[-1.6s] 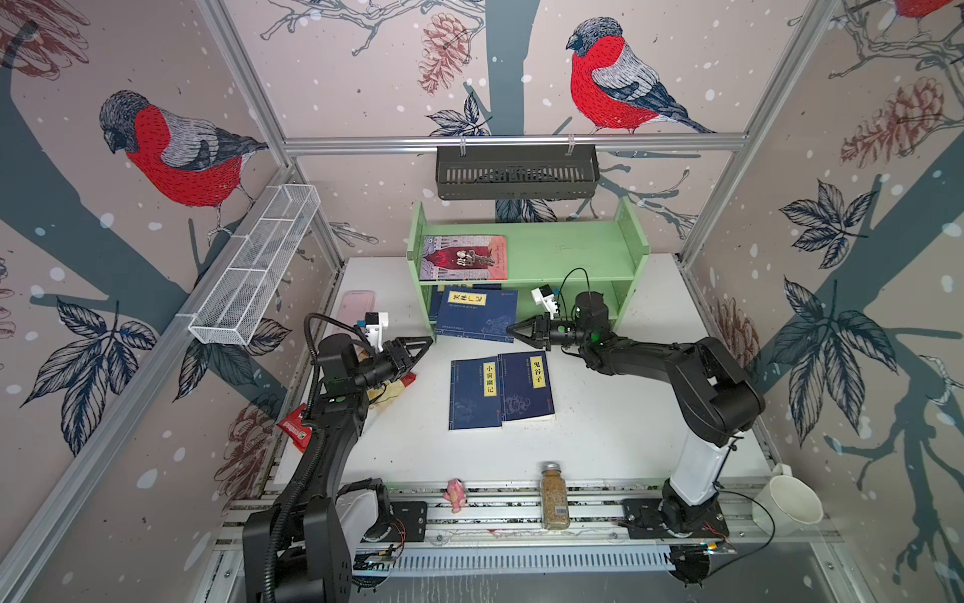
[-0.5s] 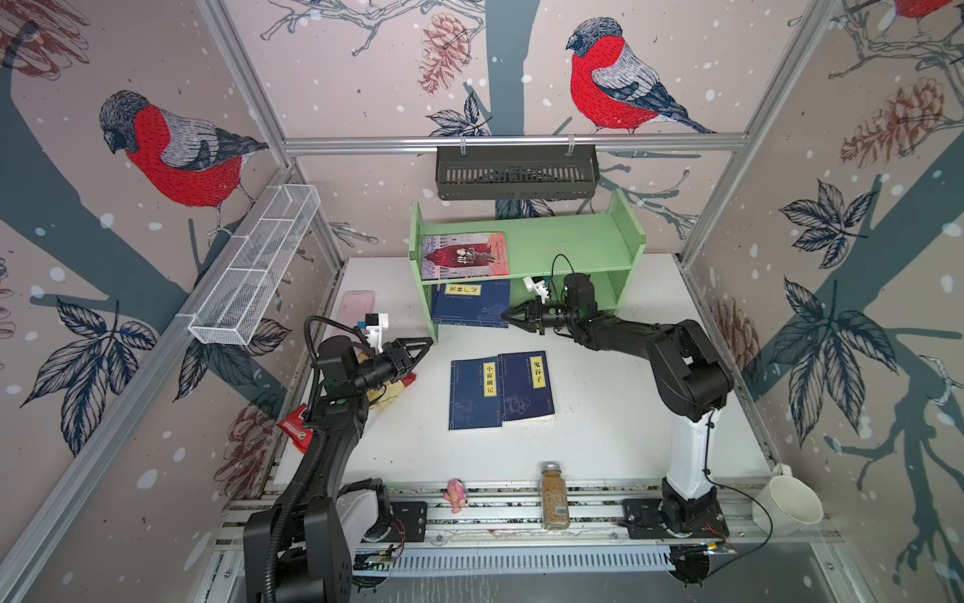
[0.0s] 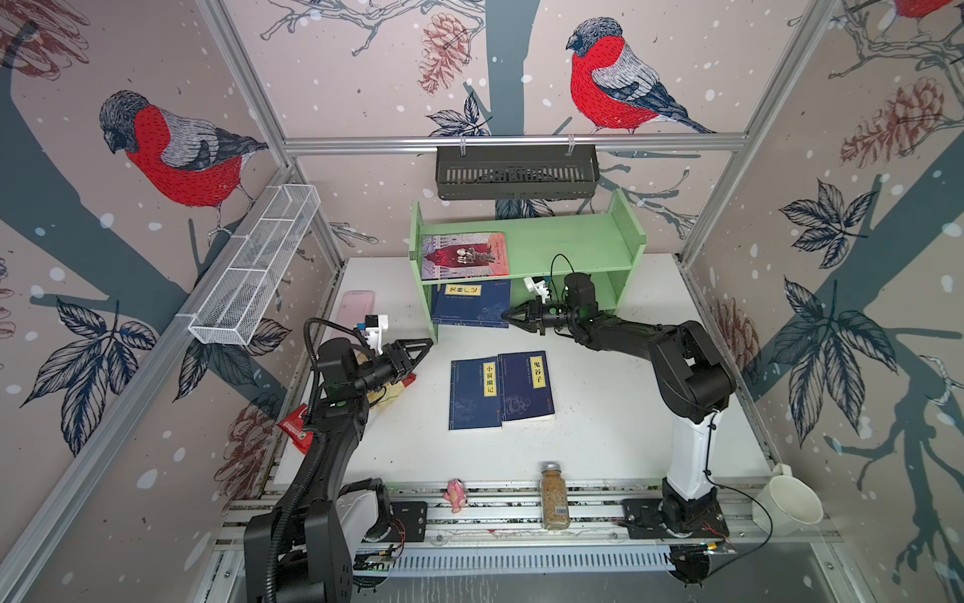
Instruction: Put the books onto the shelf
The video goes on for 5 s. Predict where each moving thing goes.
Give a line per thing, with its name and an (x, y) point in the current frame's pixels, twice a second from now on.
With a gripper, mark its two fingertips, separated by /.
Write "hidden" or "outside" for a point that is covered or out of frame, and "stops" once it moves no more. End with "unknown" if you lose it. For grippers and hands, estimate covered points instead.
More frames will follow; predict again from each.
robot's right gripper: (502, 317)/(502, 318) (501, 316)/(502, 319) (502, 317)/(504, 322) (501, 319)/(504, 327) (500, 327)/(504, 333) (501, 322)/(502, 323) (501, 318)/(505, 325) (510, 330)/(513, 339) (499, 331)/(500, 340) (499, 324)/(499, 331) (499, 321)/(499, 326)

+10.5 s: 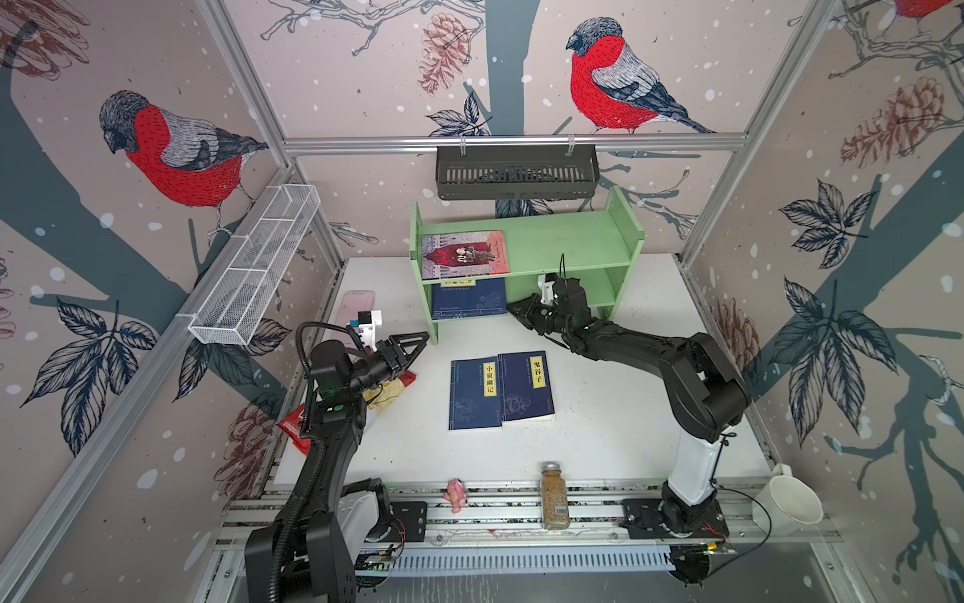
robot's left gripper: (425, 341)/(428, 335) (425, 341)/(428, 335) (425, 341)/(427, 335) (428, 348)/(433, 341) (447, 388)/(459, 380) (449, 396)/(462, 389) (449, 402)/(464, 395) (443, 401)/(459, 395) stops
robot's right gripper: (506, 306)/(508, 308) (504, 306)/(506, 307) (508, 307)/(511, 310) (528, 327)/(535, 333) (506, 391)/(520, 393) (498, 390)/(513, 391) (498, 390)/(515, 392) (499, 388)/(516, 389) (488, 392)/(504, 393) (481, 393)/(496, 394) (477, 394)/(493, 395)

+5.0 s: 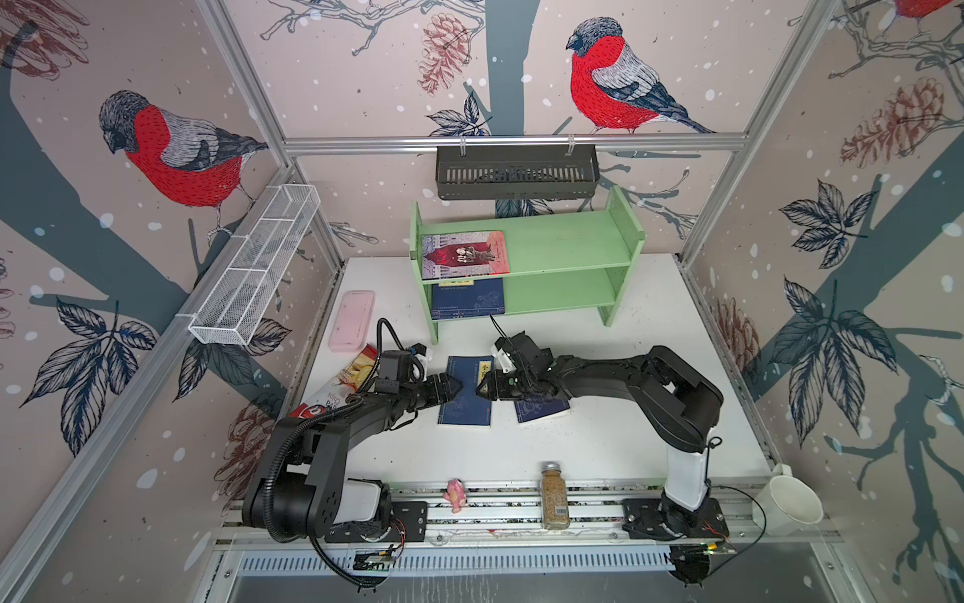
robot's right gripper: (477, 394)/(493, 395) (478, 393)/(494, 394) (479, 392)/(495, 393) (482, 392)/(497, 393) (484, 394)/(499, 396) (485, 399)/(500, 400) (480, 402)/(496, 403) (478, 400)/(494, 401) (484, 398)/(497, 400) (494, 401)/(496, 402) (500, 398)/(502, 398)

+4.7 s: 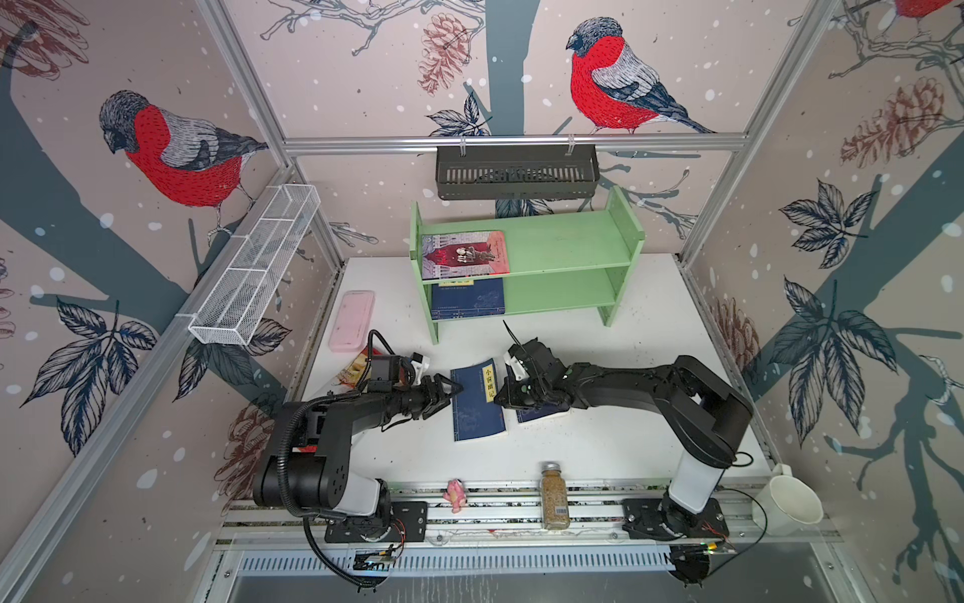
blue book with yellow label: (476, 399) (480, 394) (480, 390) (476, 390) (474, 386) (474, 379) (476, 372) (464, 348) (454, 330) stops
robot's left gripper: (450, 401)/(462, 389) (445, 402)/(457, 390) (456, 404)/(465, 391) (460, 395)/(463, 391) (458, 386)/(459, 385) (459, 377)/(459, 375) (460, 371)/(460, 369) (457, 346)/(457, 345) (439, 331)/(439, 330) stops
robot's right gripper: (495, 401)/(497, 401) (498, 391)/(500, 392) (494, 388)/(495, 389) (492, 390)/(493, 391) (490, 387)/(501, 391) (500, 385)/(513, 389) (500, 385)/(509, 389) (522, 373)/(531, 378) (489, 386)/(499, 392) (464, 368)/(472, 377) (463, 360)/(467, 368)

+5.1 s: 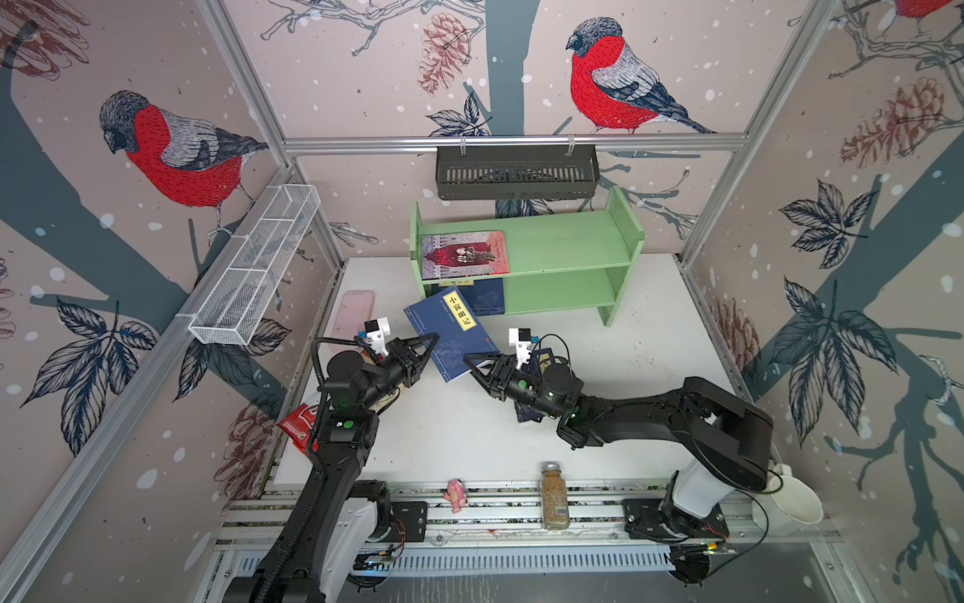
blue book with yellow label: (450, 335) (452, 340) (463, 349) (481, 354) (498, 364) (509, 364) (505, 370) (498, 375) (491, 367) (480, 343) (478, 334)
robot's left gripper: (437, 338)/(437, 336) (437, 345)/(437, 343) (441, 365)/(445, 353) (451, 368)/(453, 361) (454, 372)/(457, 367) (454, 370)/(458, 367) (457, 370)/(459, 366) (464, 371)/(464, 369) (461, 362)/(461, 361) (454, 342)/(454, 341) (451, 335)/(451, 333)
robot's right gripper: (465, 358)/(467, 365) (467, 359)/(467, 361) (482, 365)/(482, 366) (502, 368)/(503, 368) (526, 374)/(526, 374) (534, 375)/(534, 375) (535, 381)/(535, 380) (525, 385)/(526, 384) (525, 378)/(529, 376) (528, 369)/(533, 374) (518, 358)/(522, 366)

